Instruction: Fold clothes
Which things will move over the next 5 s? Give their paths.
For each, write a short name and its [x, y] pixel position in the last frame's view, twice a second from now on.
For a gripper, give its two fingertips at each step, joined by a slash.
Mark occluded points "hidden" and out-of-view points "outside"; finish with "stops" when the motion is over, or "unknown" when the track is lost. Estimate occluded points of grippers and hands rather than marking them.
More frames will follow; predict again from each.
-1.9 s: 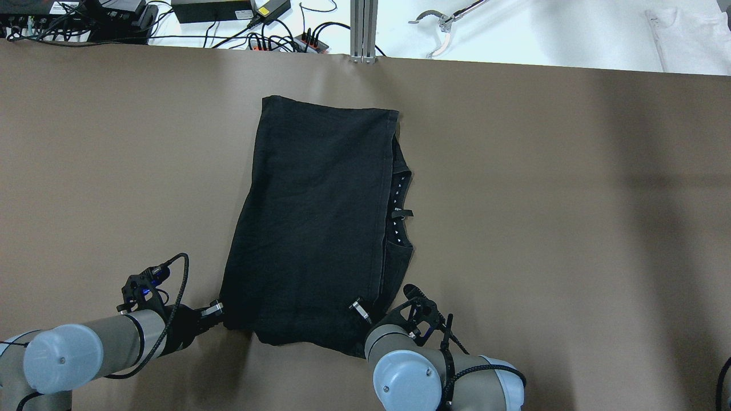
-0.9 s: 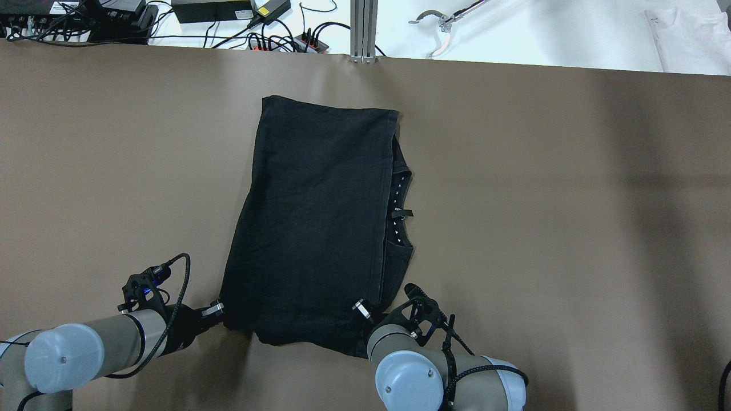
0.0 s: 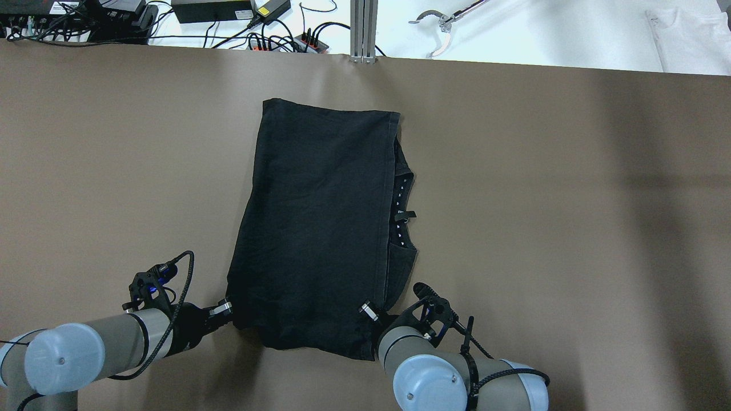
black garment: [324, 232] [343, 256] [343, 225] [342, 198] [343, 191] [346, 184] [348, 179] stops
robot's left gripper: [252, 319]/[254, 318] [258, 316]/[259, 315] [258, 259]/[260, 258] [272, 192]/[274, 191] [272, 145]/[274, 145] [279, 136]/[281, 135] [280, 137]/[283, 136] [271, 129]/[303, 119] [265, 128]/[302, 116] [262, 130]/[298, 118] [259, 132]/[296, 120]
robot's right gripper: [389, 326]/[389, 327] [397, 334]/[398, 335] [408, 286]/[409, 287] [413, 223]/[414, 224] [408, 178]/[409, 179] [406, 156]/[407, 157] [413, 155]/[416, 156] [394, 129]/[419, 149] [387, 166]/[407, 191] [383, 177]/[399, 197] [385, 170]/[401, 192]

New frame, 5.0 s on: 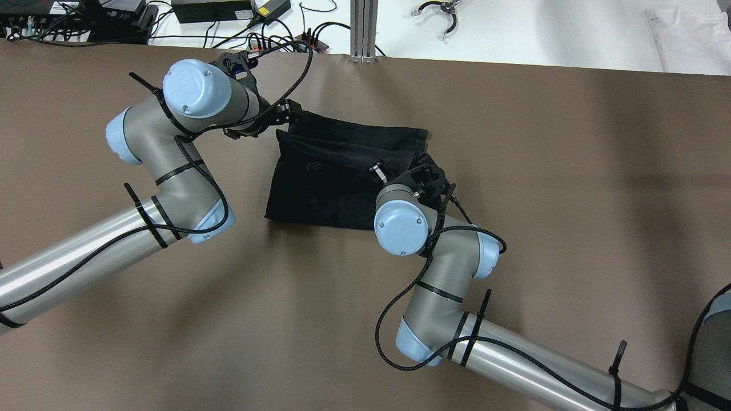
robot's left gripper: [259, 132]/[296, 120] [258, 132]/[295, 120] [254, 134]/[291, 122] [247, 137]/[284, 125] [241, 139]/[278, 127] stops
robot's right gripper: [385, 171]/[400, 192] [386, 164]/[396, 178] [399, 144]/[400, 145] [409, 117]/[411, 119] [385, 91]/[407, 111] [369, 116]/[394, 139] [380, 150]/[401, 171] [386, 164]/[407, 184] [387, 168]/[408, 188] [400, 176]/[411, 188] [401, 179]/[401, 179]

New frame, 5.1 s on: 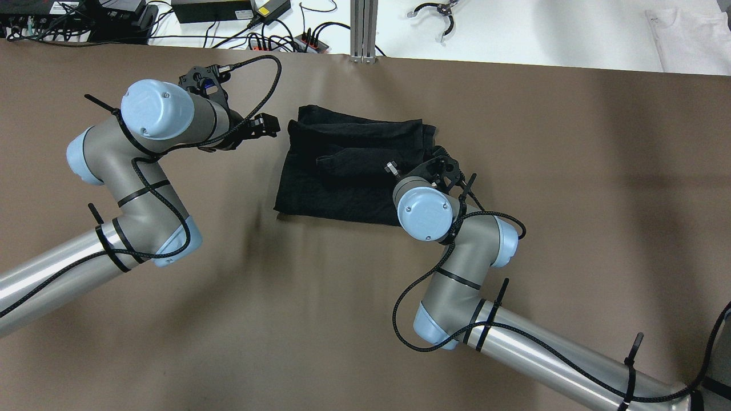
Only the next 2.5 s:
robot's left gripper: [237, 144]/[274, 132] [237, 144]/[274, 131] [237, 143]/[274, 131] [238, 143]/[275, 131] [208, 136]/[247, 130] [76, 110]/[118, 120]
robot's right gripper: [401, 176]/[401, 176] [409, 136]/[410, 137] [418, 103]/[420, 106] [406, 82]/[429, 104] [439, 104]/[475, 114] [595, 138]/[636, 120]

